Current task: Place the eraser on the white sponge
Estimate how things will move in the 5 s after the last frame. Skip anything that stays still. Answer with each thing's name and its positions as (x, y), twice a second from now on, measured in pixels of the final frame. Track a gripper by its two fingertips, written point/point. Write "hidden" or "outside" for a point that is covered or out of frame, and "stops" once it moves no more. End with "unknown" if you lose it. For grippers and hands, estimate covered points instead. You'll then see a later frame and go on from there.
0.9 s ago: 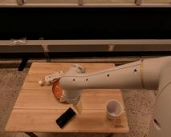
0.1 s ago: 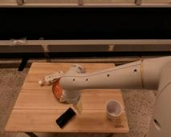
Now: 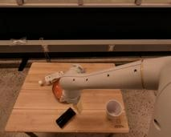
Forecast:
black eraser: (66, 118) (66, 118) (66, 118) (66, 118) (66, 118) (66, 118) (66, 118) (70, 115) (74, 105) (79, 91) (83, 82)
robot's right gripper: (79, 112)/(60, 102) (79, 112)/(60, 102) (79, 112)/(60, 102) (79, 112)/(61, 103) (76, 121)/(59, 111) (73, 125)/(57, 114) (72, 124)/(60, 116) (69, 117)/(67, 116) (73, 107)/(72, 106) (78, 92)/(77, 91) (82, 82)/(81, 81)

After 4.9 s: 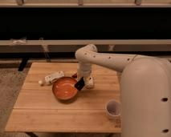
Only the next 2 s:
black eraser: (83, 82) (86, 80) (90, 79) (89, 79) (89, 79)
robot's right gripper: (82, 83)/(81, 82) (85, 80)/(84, 80) (91, 81)/(86, 77) (96, 83)/(84, 75) (95, 84)/(83, 75)

